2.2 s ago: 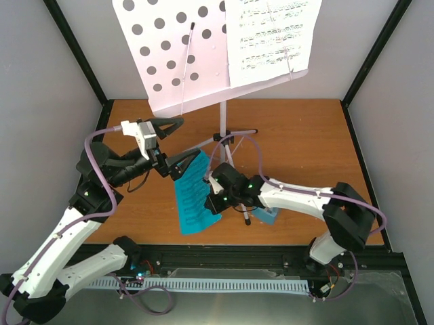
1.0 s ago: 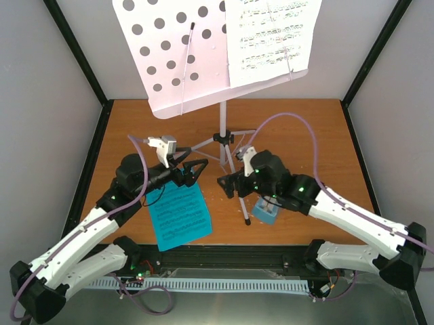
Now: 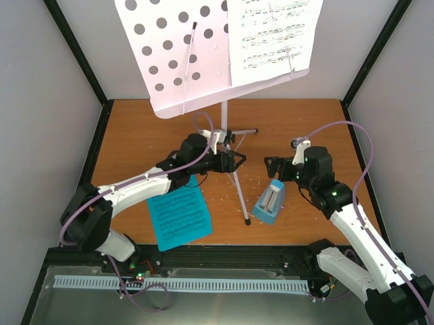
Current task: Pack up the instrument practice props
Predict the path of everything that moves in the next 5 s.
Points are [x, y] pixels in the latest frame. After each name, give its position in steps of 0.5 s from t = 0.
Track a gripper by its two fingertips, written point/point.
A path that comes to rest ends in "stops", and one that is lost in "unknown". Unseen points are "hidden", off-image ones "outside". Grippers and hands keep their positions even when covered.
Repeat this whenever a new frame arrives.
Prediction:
white music sheet: [272, 39] [271, 41] [270, 44] [269, 47] stops
robot's left gripper: [230, 157]/[245, 158] [232, 159]/[238, 160] [230, 162]/[233, 163] [221, 163]/[223, 165] [200, 136]/[217, 152] [166, 134]/[185, 144] [169, 135]/[185, 146] [171, 136]/[186, 148] [173, 138]/[188, 150] [177, 139]/[189, 152] [178, 136]/[188, 149]
robot's right gripper: [266, 158]/[289, 158] [266, 161]/[289, 162] [267, 161]/[290, 163] [268, 161]/[291, 163] [291, 134]/[317, 137] [320, 86]/[341, 86] [314, 64]/[322, 59] [307, 64]/[311, 61] [309, 65]/[311, 63] [303, 66]/[306, 62] [297, 59]/[300, 55]

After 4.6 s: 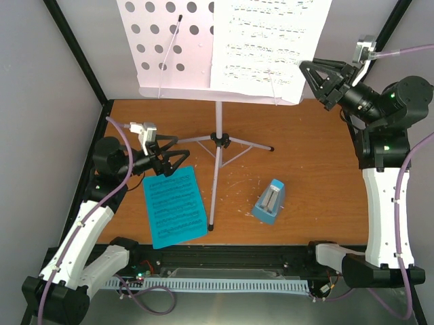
white music sheet: [267, 47] [267, 47] [267, 47] [271, 47] [272, 47] [273, 47] [278, 47] [301, 47] [347, 68] [360, 94] [287, 135]
robot's left gripper: [177, 139]/[188, 152] [182, 135]/[191, 148] [192, 115]/[198, 135] [230, 74]/[235, 89] [255, 57]/[262, 69] [266, 57]/[271, 64] [272, 60]/[272, 60] [272, 60]/[272, 60] [267, 55]/[272, 62] [242, 77]/[250, 104] [238, 101]/[240, 134]
robot's right gripper: [301, 64]/[304, 61] [296, 55]/[300, 51] [290, 38]/[291, 37] [294, 37]/[294, 37] [294, 37]/[294, 37] [293, 38]/[293, 38] [292, 38]/[292, 38] [321, 40]/[321, 40] [421, 87]/[421, 87] [367, 128]/[367, 127] [305, 150]/[305, 149]

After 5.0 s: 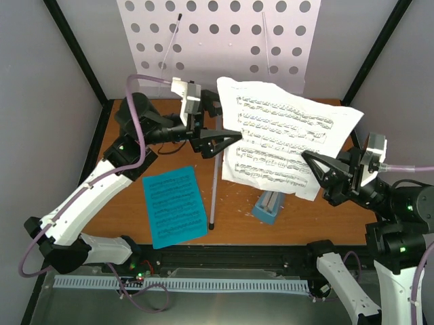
white music sheet: [282, 138] [276, 133] [269, 144] [246, 159] [204, 175] [180, 179] [175, 185] stops
robot's left gripper: [239, 103]/[241, 135] [241, 128]/[241, 135] [241, 132]/[241, 133] [223, 162]/[223, 162] [184, 176]/[184, 176] [165, 183]/[165, 183] [152, 190]/[163, 180] [139, 166]/[156, 155] [185, 160]/[197, 159] [211, 155]/[221, 158] [215, 154]/[222, 157]
robot's right gripper: [304, 149]/[304, 149] [298, 144]/[298, 143] [295, 143]/[296, 140] [291, 152]/[314, 136] [290, 149]/[316, 141] [287, 151]/[313, 144] [286, 150]/[311, 143] [277, 147]/[298, 143] [261, 141]/[273, 144] [233, 143]/[243, 147] [227, 140]/[233, 143]

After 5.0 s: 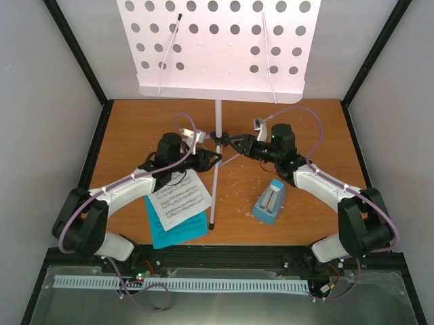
pink music stand: [219, 91] [218, 91] [232, 93] [240, 94] stops
robot's left gripper: [215, 155]/[222, 157] [219, 154]/[221, 155] [225, 155]/[226, 156] [228, 157]/[230, 158] [229, 155]/[231, 156] [213, 137]/[228, 146] [154, 125]/[172, 124] [138, 133]/[161, 132] stops
robot's right gripper: [227, 140]/[233, 143] [225, 140]/[226, 141] [232, 143]/[234, 142] [237, 145]/[238, 144] [237, 146]/[239, 142] [237, 148]/[254, 135] [242, 138]/[257, 144] [238, 136]/[245, 150] [238, 138]/[240, 147] [238, 142]/[239, 144] [238, 140]/[239, 143]

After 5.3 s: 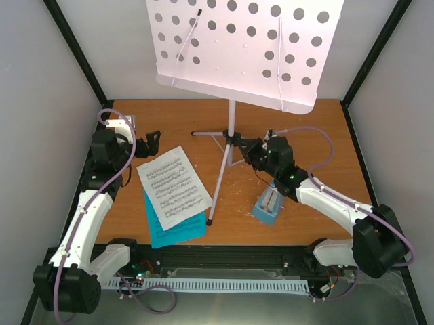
robot's left gripper: [135, 132]/[160, 133] [136, 132]/[160, 133] [136, 133]/[160, 133] [142, 134]/[165, 136] [195, 146]/[207, 152] [215, 162]/[223, 167] [221, 162]/[227, 166] [223, 164]/[228, 167] [227, 162]/[228, 163] [227, 153]/[229, 155] [235, 157]/[237, 160]
robot's right gripper: [237, 141]/[238, 143] [236, 143]/[238, 143] [234, 146]/[239, 141] [248, 150]/[267, 136] [258, 120]/[269, 113] [233, 111]/[237, 99] [224, 106]/[227, 96] [224, 99]/[227, 91] [225, 97]/[227, 92] [223, 108]/[224, 103] [223, 125]/[225, 119]

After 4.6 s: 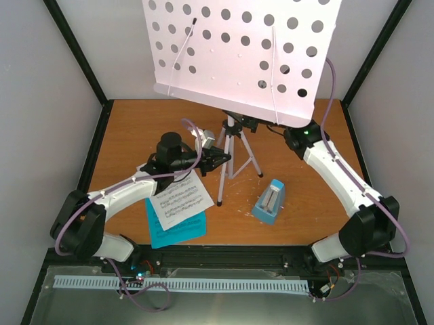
pink music stand: [237, 90] [239, 93] [241, 96] [244, 96] [245, 96] [242, 94] [247, 90] [231, 106] [209, 127] [209, 137] [213, 141]
robot's left gripper: [228, 152]/[229, 155] [235, 159]/[237, 162] [235, 163]/[236, 166] [235, 165]/[237, 167] [235, 165]/[236, 168] [235, 164]/[236, 166] [236, 161]/[238, 164] [228, 166]/[230, 166] [217, 179]/[219, 179] [214, 183]/[217, 182] [217, 183]/[219, 182]
robot's right gripper: [223, 109]/[225, 104] [223, 127]/[226, 121] [228, 137]/[233, 127] [232, 160]/[247, 139] [227, 157]/[241, 141] [220, 153]/[228, 142] [221, 149]/[226, 142] [211, 149]/[217, 148] [201, 167]/[207, 168] [203, 172]/[211, 174] [207, 172]/[215, 175]

